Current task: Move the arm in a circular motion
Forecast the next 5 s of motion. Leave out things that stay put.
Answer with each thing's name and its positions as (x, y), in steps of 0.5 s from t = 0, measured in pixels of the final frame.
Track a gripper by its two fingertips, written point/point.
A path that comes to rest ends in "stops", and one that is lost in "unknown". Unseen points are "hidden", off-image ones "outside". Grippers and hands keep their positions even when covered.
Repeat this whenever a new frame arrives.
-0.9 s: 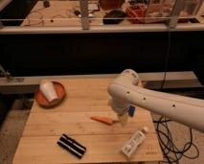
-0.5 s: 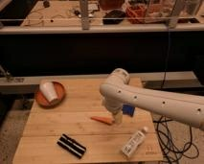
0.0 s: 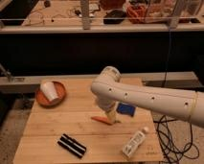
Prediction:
robot's right gripper: (113, 121)/(97, 105) (107, 120)/(91, 104) (103, 117)/(87, 103) (98, 112)/(82, 98) (97, 107)/(82, 94) (104, 103)/(89, 89) (111, 101)/(96, 87) (120, 102)/(107, 86) (132, 106)/(119, 89) (138, 112)/(125, 94) (137, 116)/(123, 98)

